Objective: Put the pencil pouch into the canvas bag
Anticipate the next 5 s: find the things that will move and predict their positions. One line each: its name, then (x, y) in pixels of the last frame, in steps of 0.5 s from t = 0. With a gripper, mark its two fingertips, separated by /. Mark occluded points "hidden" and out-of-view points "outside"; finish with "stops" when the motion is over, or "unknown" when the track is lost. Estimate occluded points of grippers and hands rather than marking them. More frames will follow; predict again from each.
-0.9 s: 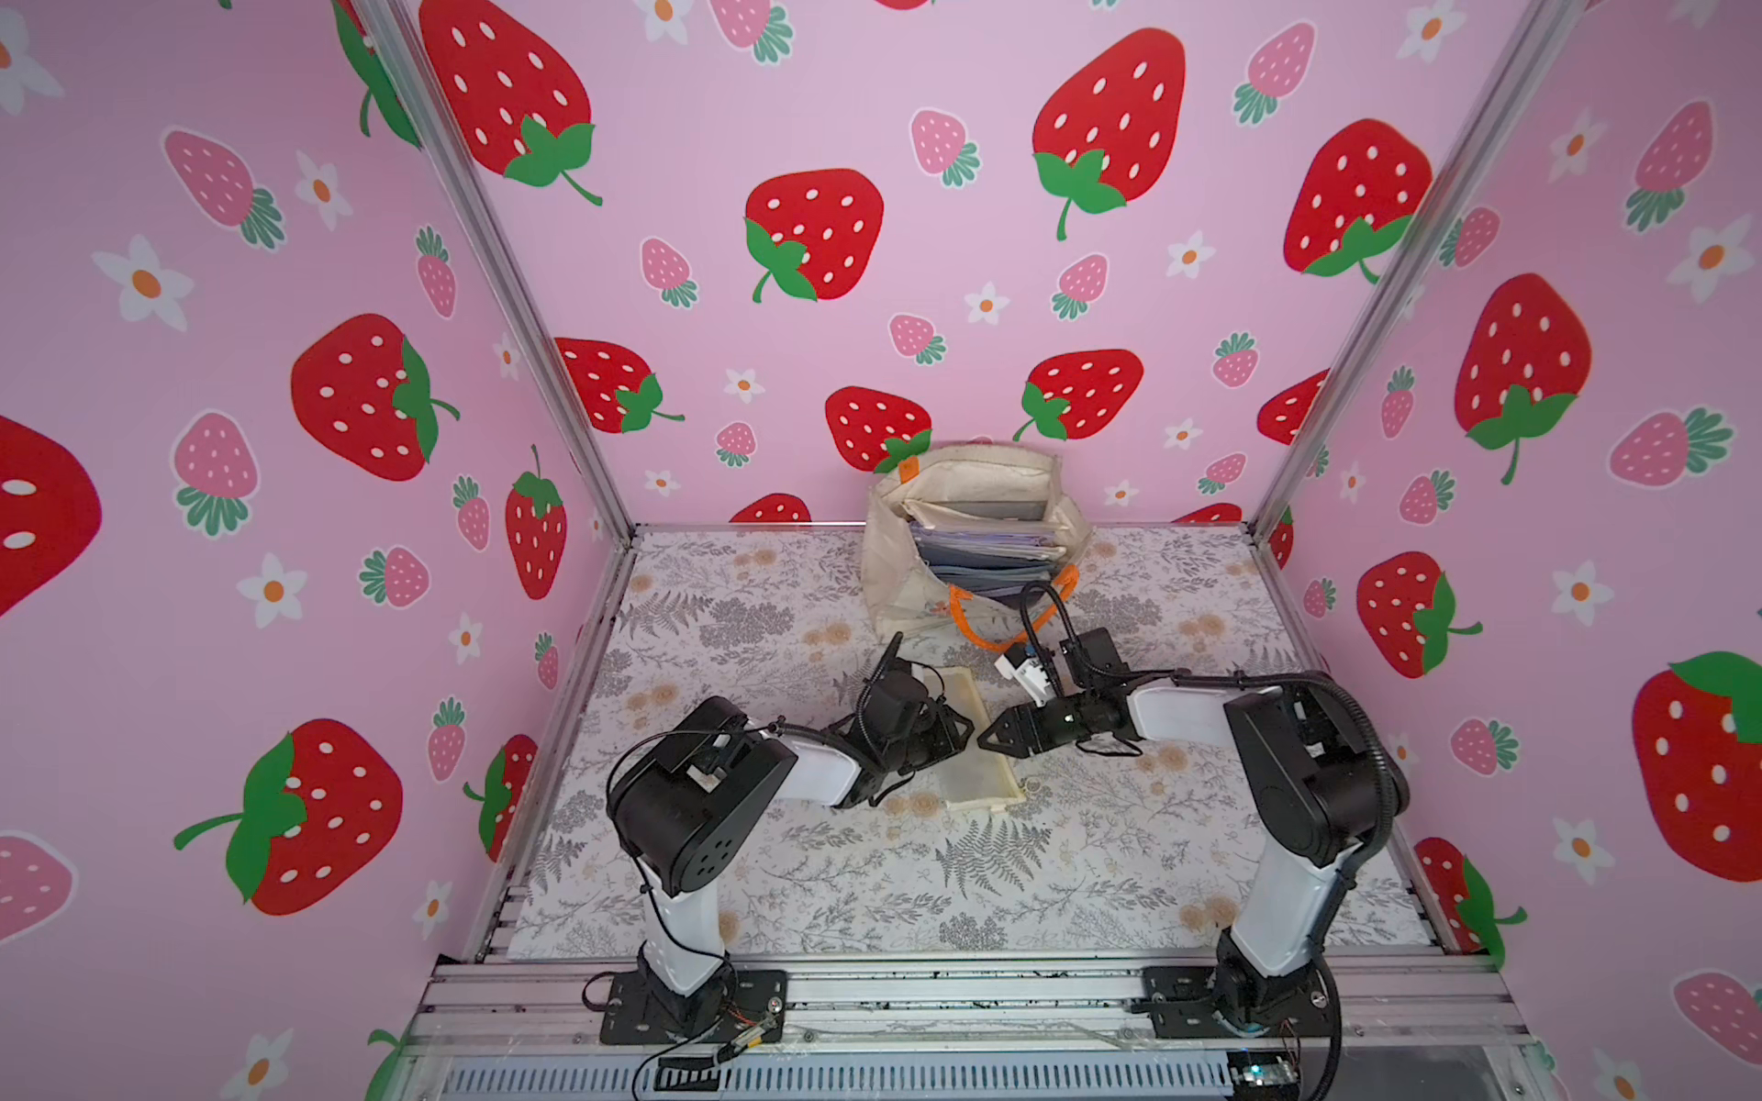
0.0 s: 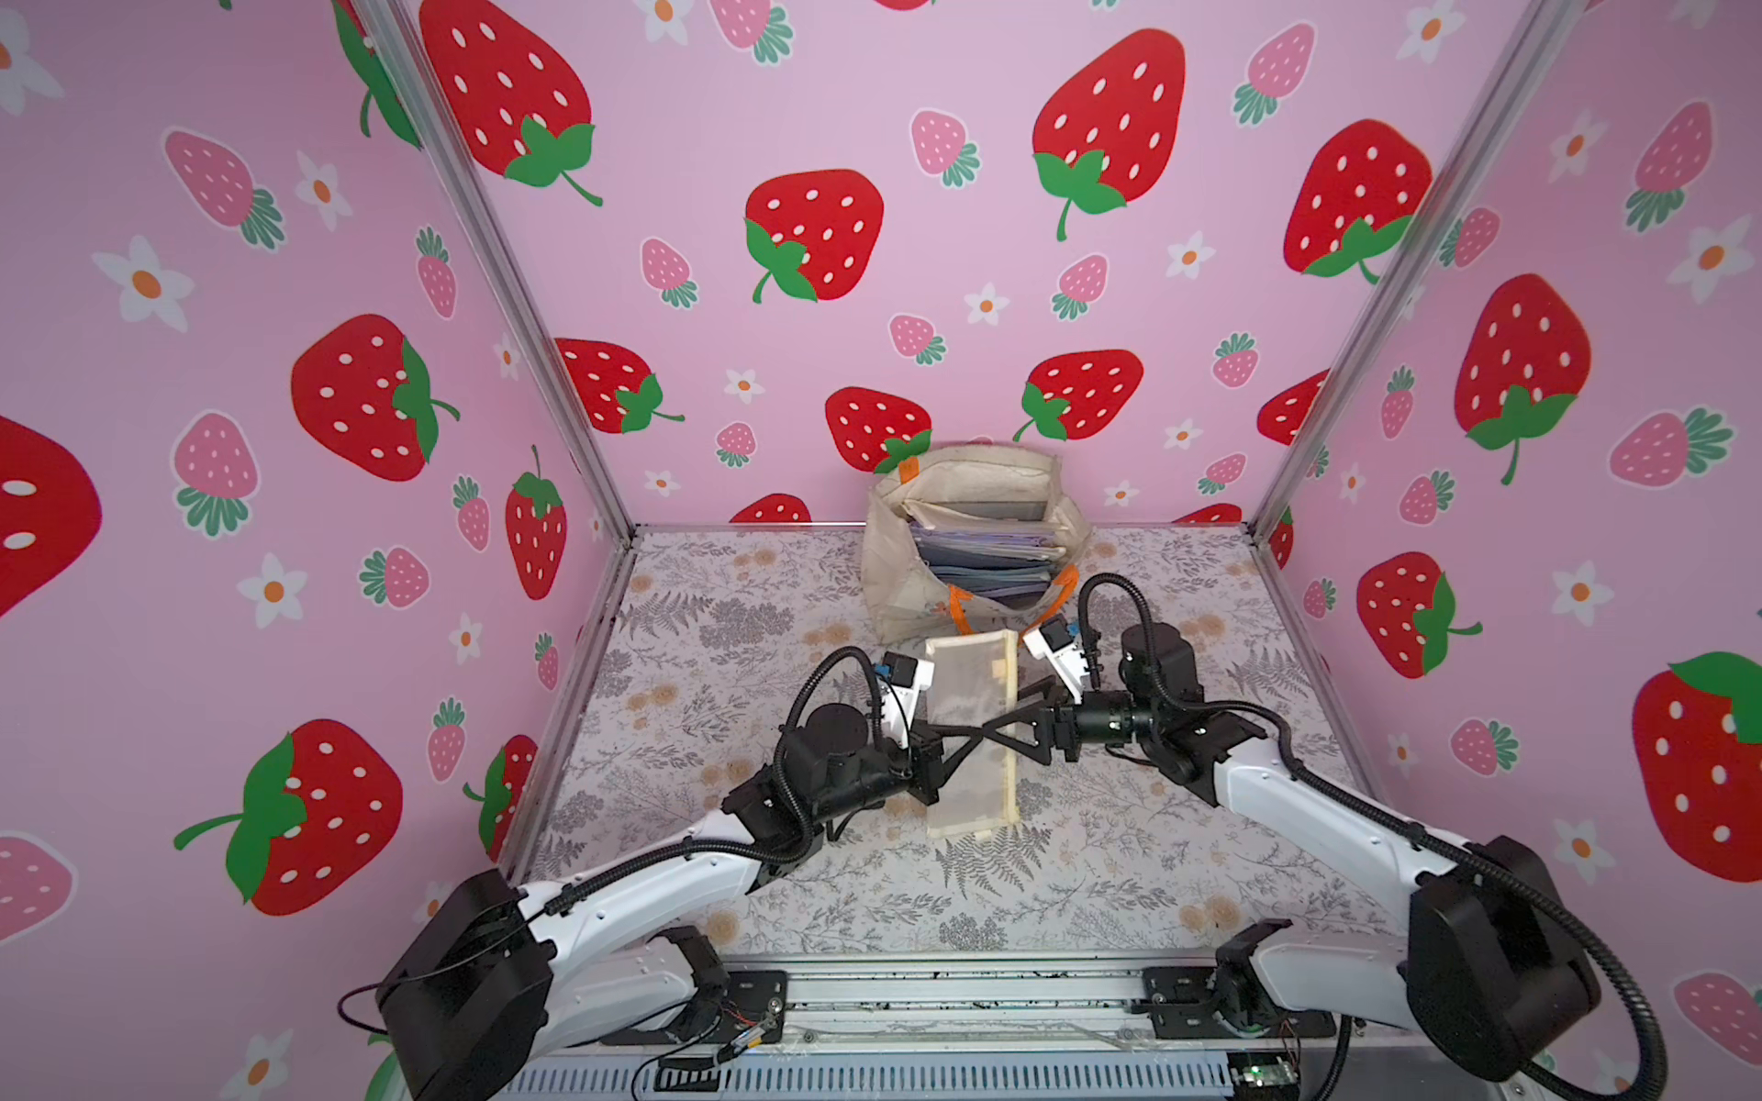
cream mesh pencil pouch: (972, 732) (989, 639) (1006, 546) (1006, 497) (982, 514) (978, 526) stops
robot's left gripper: (980, 734)/(981, 735) (976, 739)/(977, 739) (901, 730)/(949, 739) (859, 731)/(906, 730) (857, 730)/(902, 724) (859, 726)/(903, 721) (856, 727)/(900, 723) (853, 730)/(897, 725) (825, 723)/(882, 716) (700, 722)/(776, 703) (629, 752)/(708, 725)
robot's right gripper: (983, 730)/(995, 709) (976, 723)/(977, 721) (1004, 596)/(1005, 592) (1006, 455)/(1008, 451) (982, 488)/(984, 484) (976, 529)/(983, 504) (966, 522)/(984, 487) (942, 519)/(959, 500) (956, 511)/(998, 467) (1110, 654)/(1185, 623) (1189, 732)/(1271, 739)

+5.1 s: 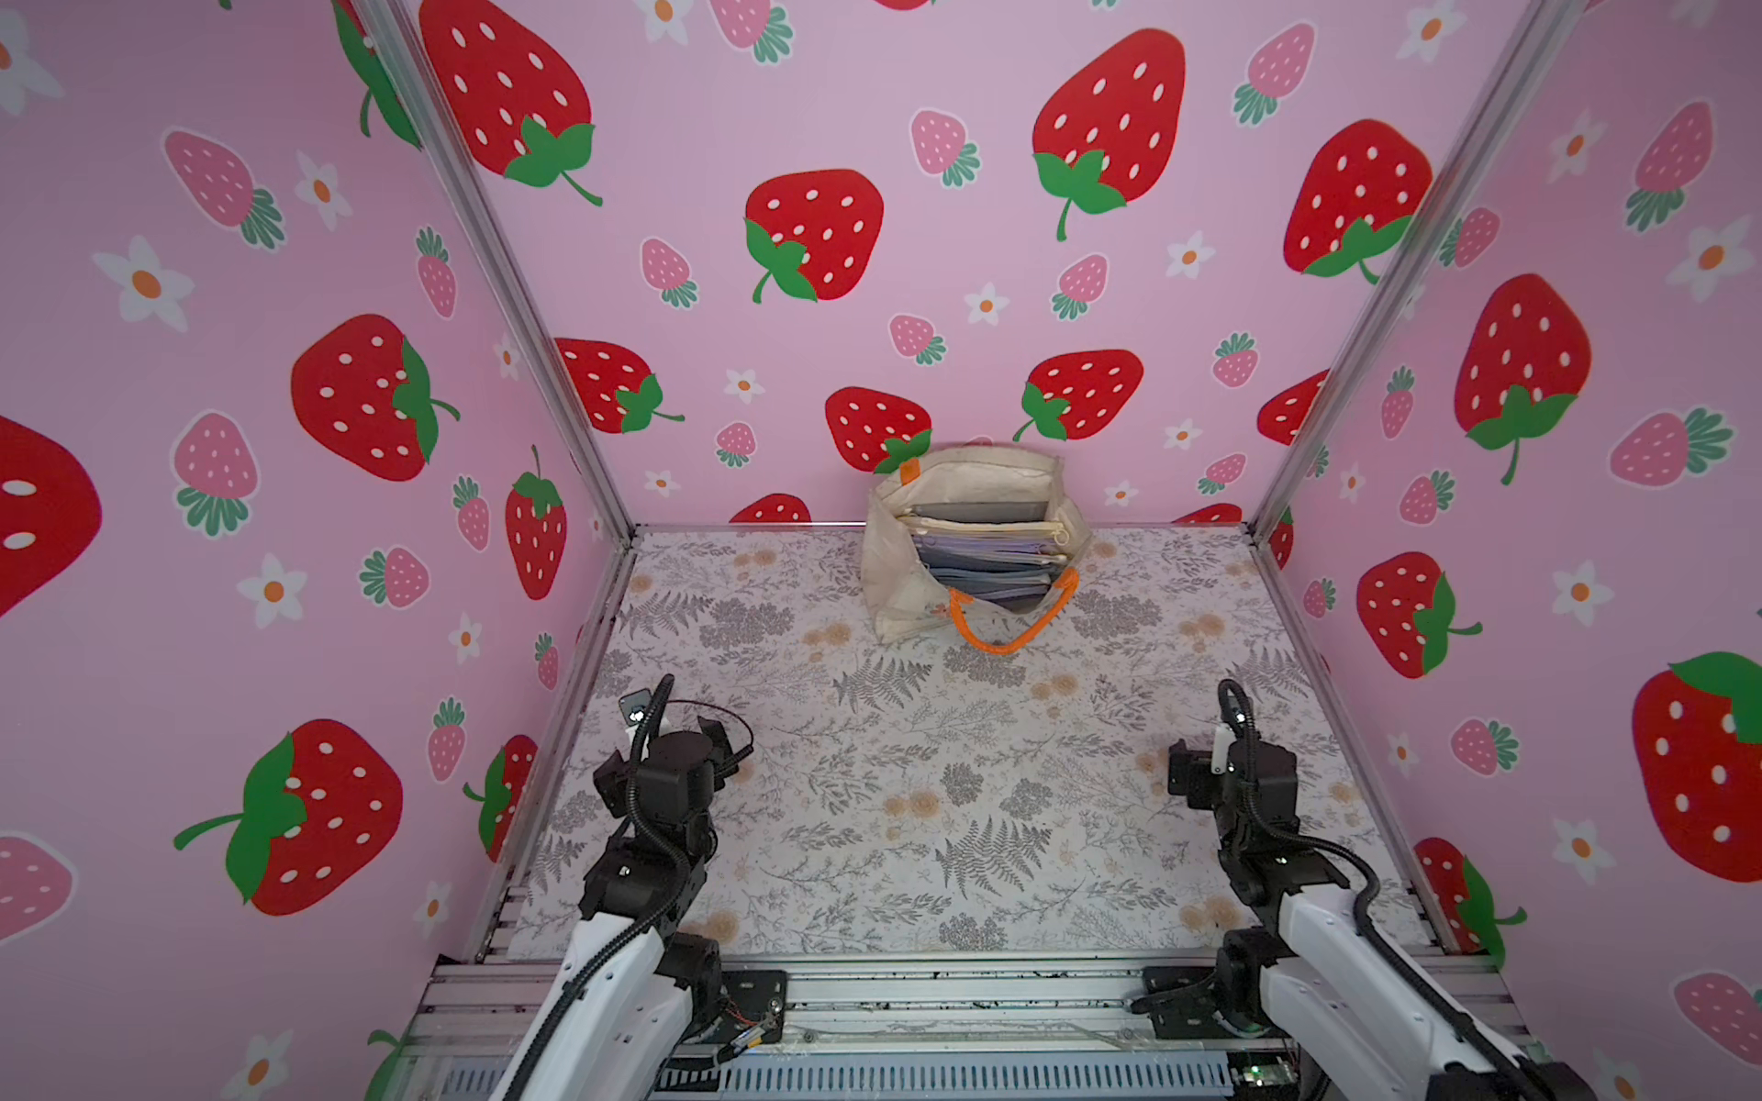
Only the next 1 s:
robot's left gripper: (622, 753)/(699, 722) (647, 723)/(714, 696) (682, 693)/(748, 679)
robot's right gripper: (1185, 743)/(1264, 749) (1186, 693)/(1261, 700) (1187, 675)/(1259, 683)

